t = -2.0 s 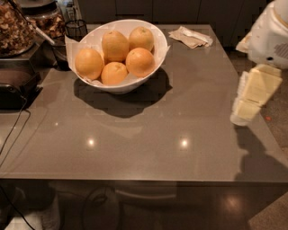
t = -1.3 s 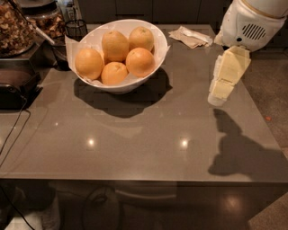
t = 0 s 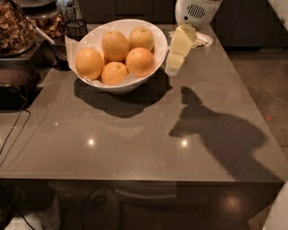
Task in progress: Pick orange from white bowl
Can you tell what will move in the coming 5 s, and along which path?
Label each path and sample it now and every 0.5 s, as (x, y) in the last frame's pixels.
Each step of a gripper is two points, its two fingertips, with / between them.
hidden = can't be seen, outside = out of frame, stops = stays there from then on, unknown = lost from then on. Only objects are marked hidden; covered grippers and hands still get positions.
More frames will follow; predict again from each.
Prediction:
robot gripper: (171, 73)/(178, 26) (159, 63)/(167, 19) (144, 57)/(152, 16) (131, 53)/(139, 15) (125, 52)/(133, 16) (120, 52)/(127, 17) (115, 52)/(123, 18) (112, 50)/(119, 20) (110, 51)/(117, 21) (109, 54)/(117, 24) (109, 58)/(118, 27)

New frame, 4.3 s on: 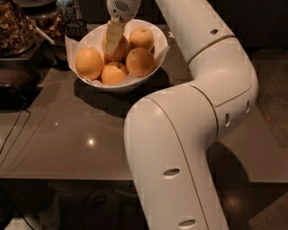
orange: (115, 46) (115, 46) (115, 46) (116, 45) (115, 44) (115, 39) (117, 31) (115, 32) (115, 34) (117, 39) (121, 43)
robot gripper: (109, 53)/(117, 23) (109, 57)/(118, 26) (109, 59)/(119, 28) (110, 58)/(118, 32) (110, 56)/(118, 32) (110, 52)/(118, 28) (112, 44)/(120, 19) (110, 46)/(118, 20) (109, 49)/(118, 22) (109, 54)/(119, 25) (111, 58)/(122, 29)

